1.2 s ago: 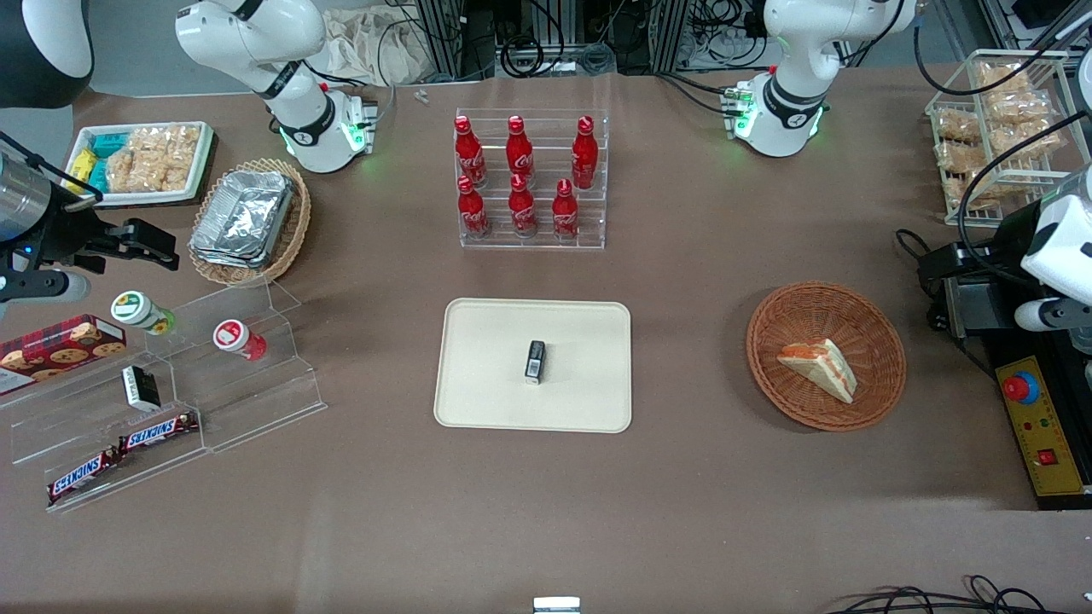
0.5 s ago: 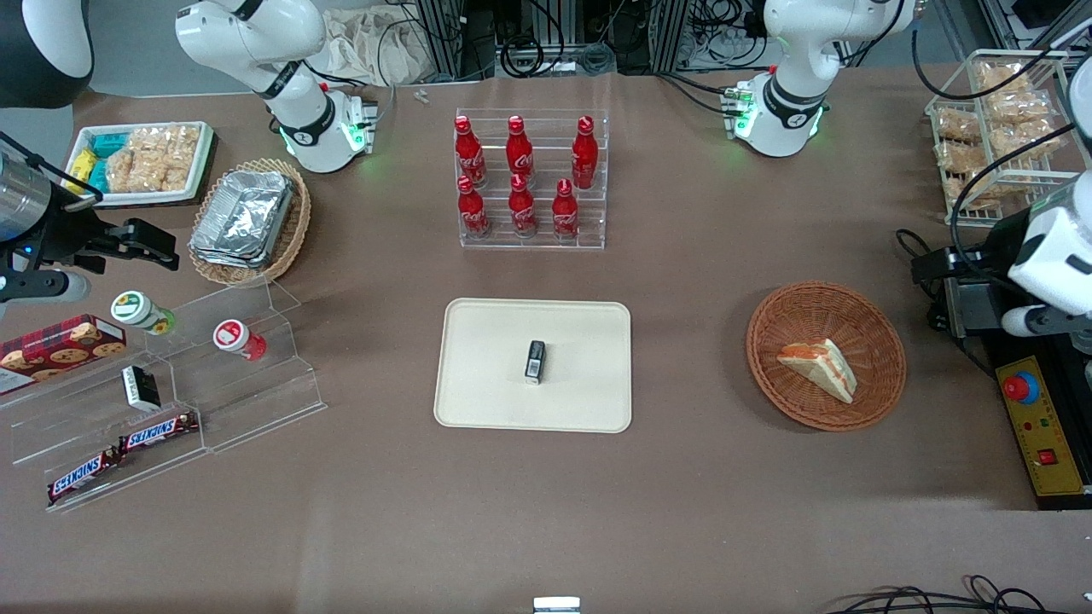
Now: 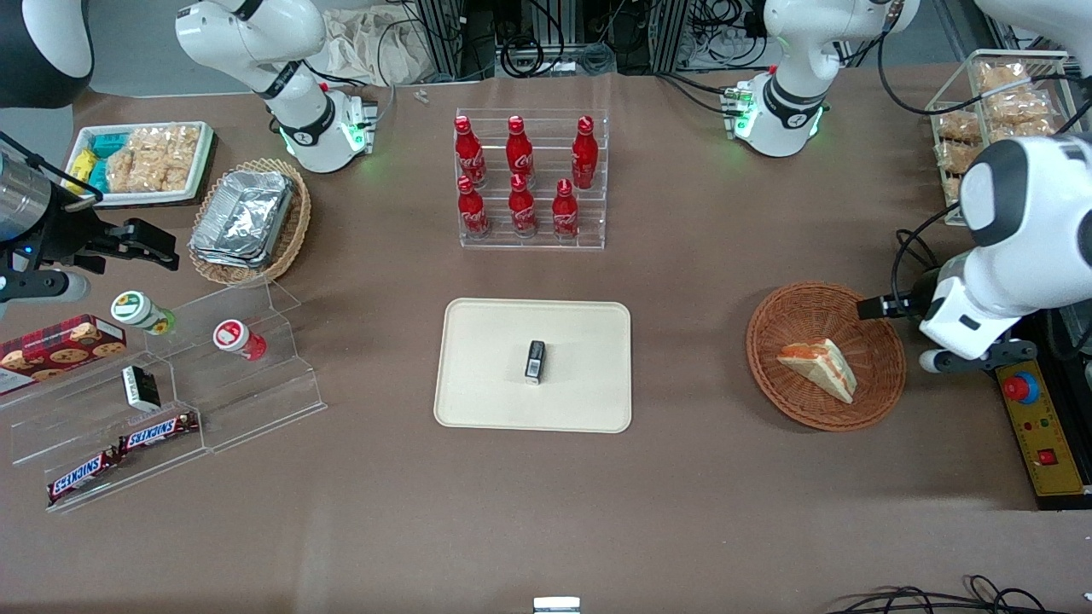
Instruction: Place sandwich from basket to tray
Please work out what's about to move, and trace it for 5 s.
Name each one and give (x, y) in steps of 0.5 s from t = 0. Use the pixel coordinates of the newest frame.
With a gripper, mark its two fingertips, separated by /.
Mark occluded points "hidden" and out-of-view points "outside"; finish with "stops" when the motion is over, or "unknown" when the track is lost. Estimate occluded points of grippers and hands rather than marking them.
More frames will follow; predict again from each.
wrapped triangular sandwich: (821, 367) (821, 367) (821, 367) (821, 367) (821, 367) (820, 367) (819, 365) (819, 361) (815, 333) (811, 305) (773, 294)
gripper: (865, 319)/(920, 310) (851, 352)/(892, 328) (839, 376)/(866, 341) (832, 379)/(857, 345) (835, 386)/(858, 351) (840, 389)/(862, 352) (828, 385)/(850, 349) (830, 380)/(840, 360) (849, 338)/(856, 326) (839, 307)/(846, 301) (781, 304)/(791, 301)

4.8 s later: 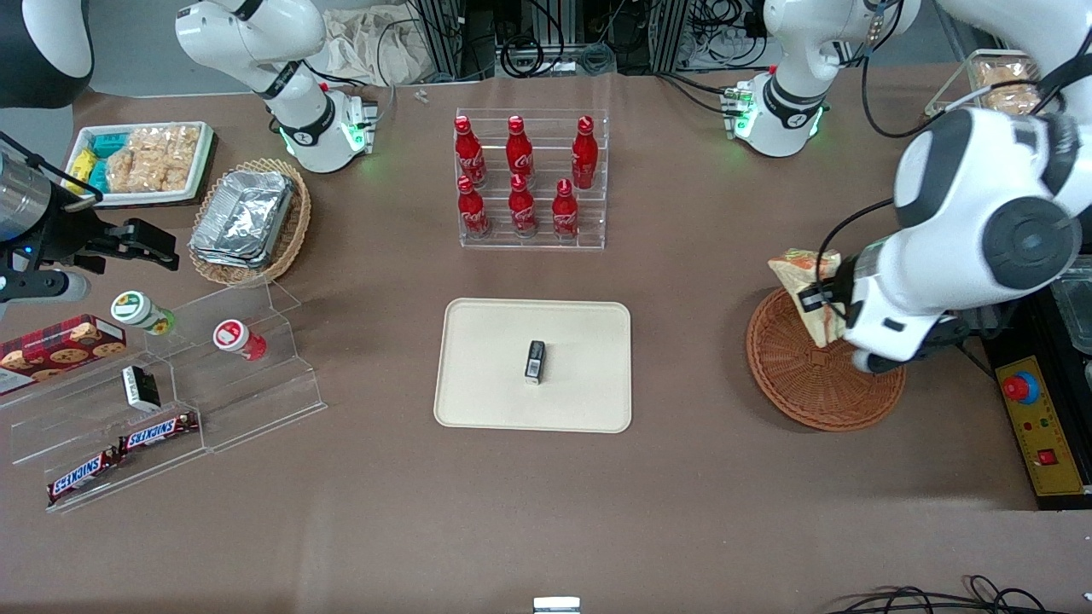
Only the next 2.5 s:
wrapped triangular sandwich: (809, 290) (730, 299) hidden hidden hidden (609, 363)
gripper: (815, 298)/(824, 295) (740, 308)/(750, 306) (640, 336)/(648, 336) (609, 362)/(617, 362) (598, 367)/(626, 366) (657, 355)/(710, 348)

